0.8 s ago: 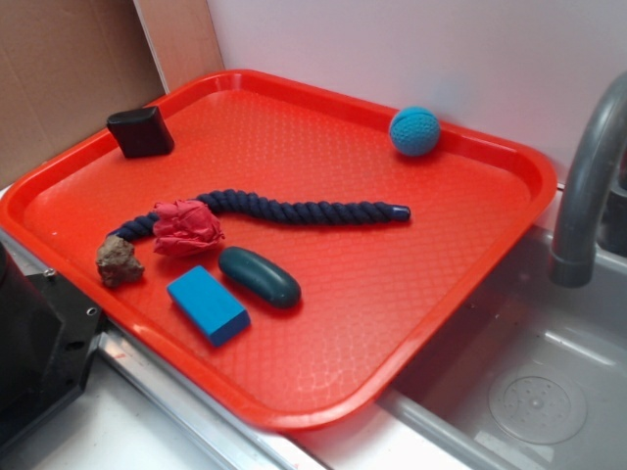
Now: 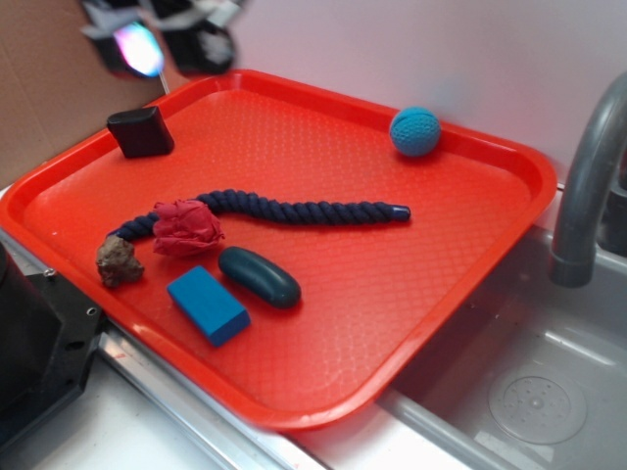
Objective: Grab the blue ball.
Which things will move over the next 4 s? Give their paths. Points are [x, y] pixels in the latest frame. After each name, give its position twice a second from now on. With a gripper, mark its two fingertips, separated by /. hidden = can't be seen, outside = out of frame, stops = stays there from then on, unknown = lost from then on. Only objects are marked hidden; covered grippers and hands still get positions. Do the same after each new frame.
robot's right gripper: [158, 81]/[218, 78] [203, 107]/[261, 102] [284, 106]/[343, 117] [377, 125]/[435, 138] [382, 139]/[439, 158] [398, 153]/[438, 169] [355, 131]/[382, 138] [237, 88]/[263, 84] [130, 76]/[160, 72]

